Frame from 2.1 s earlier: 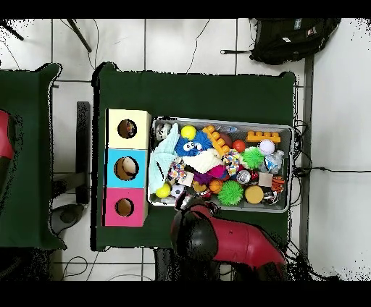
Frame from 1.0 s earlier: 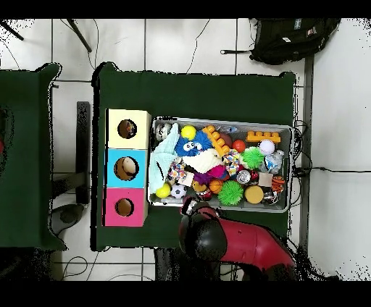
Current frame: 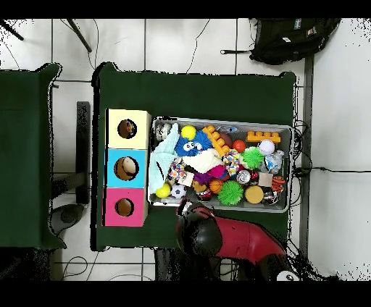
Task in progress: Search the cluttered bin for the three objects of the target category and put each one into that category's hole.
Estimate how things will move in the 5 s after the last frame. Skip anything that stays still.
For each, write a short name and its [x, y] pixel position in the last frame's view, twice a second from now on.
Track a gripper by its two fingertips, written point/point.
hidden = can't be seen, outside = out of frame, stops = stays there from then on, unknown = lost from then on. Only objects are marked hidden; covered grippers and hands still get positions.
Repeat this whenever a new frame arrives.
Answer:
gripper: [191, 201]/[202, 205] [189, 200]/[200, 205] [188, 200]/[199, 204] [188, 201]/[199, 205] [183, 203]/[194, 206] [181, 202]/[192, 205] [181, 200]/[192, 204] [184, 192]/[195, 195] [186, 181]/[197, 185] [181, 177]/[192, 180] [174, 180]/[185, 183]

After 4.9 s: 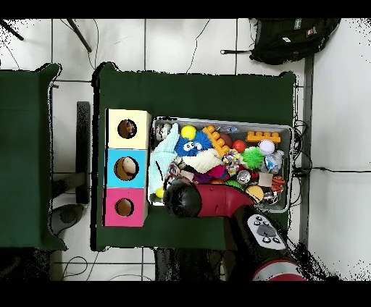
multicolored braided rope ball: [177, 169] [177, 169] [177, 169] [177, 168] [176, 168] [175, 167] [175, 165] [177, 162] [181, 156] [185, 151] [187, 148]
gripper: [176, 179]/[187, 182] [171, 180]/[182, 183] [173, 180]/[184, 183] [173, 180]/[184, 182] [172, 176]/[182, 178] [173, 176]/[179, 177] [174, 174]/[174, 174] [176, 170]/[176, 170] [186, 163]/[186, 163] [190, 158]/[190, 158] [192, 155]/[192, 155]

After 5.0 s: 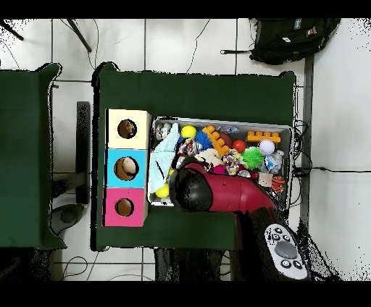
multicolored braided rope ball: [187, 148] [188, 143] [182, 138] [170, 135] [161, 137] [147, 140] [155, 129] [158, 116] [138, 108] [137, 100] [146, 98]
gripper: [192, 155]/[192, 155] [192, 151]/[192, 151] [185, 146]/[185, 146] [176, 144]/[176, 144] [164, 146]/[164, 146] [152, 150]/[152, 150] [160, 138]/[160, 138] [163, 123]/[163, 123] [142, 119]/[142, 119] [140, 110]/[140, 110] [150, 109]/[150, 109]

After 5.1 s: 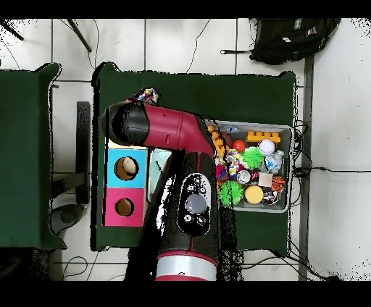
multicolored braided rope ball: [148, 98] [148, 97] [143, 98] [140, 103] [143, 115] [143, 123] [138, 127] [132, 127] [127, 128] stops
gripper: [152, 108]/[152, 108] [152, 108]/[152, 108] [145, 110]/[145, 110] [143, 114]/[143, 114] [146, 127]/[146, 127] [147, 136]/[147, 136] [141, 136]/[141, 136] [132, 139]/[132, 139] [130, 138]/[130, 138] stops

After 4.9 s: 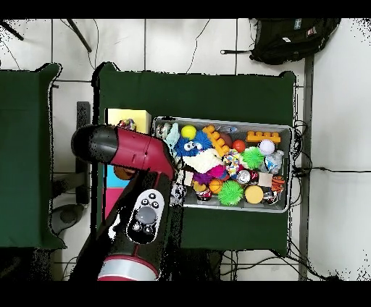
gripper: [130, 137]/[130, 137] [130, 136]/[130, 136] [130, 136]/[130, 136] [129, 126]/[129, 126] [130, 125]/[130, 125] [130, 125]/[131, 126] [130, 125]/[131, 126] [137, 125]/[138, 126] [134, 124]/[137, 127] [131, 120]/[137, 125] [125, 113]/[136, 122]

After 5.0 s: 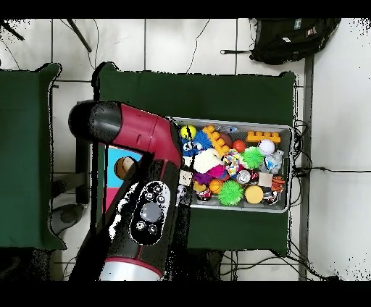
gripper: [125, 113]/[136, 122] [126, 109]/[137, 118] [160, 106]/[171, 116] [192, 108]/[202, 118] [196, 112]/[206, 121] [198, 116]/[209, 124] [216, 114]/[227, 122] [229, 114]/[239, 123] [224, 118]/[234, 127] [213, 127]/[223, 134] [216, 134]/[226, 141]

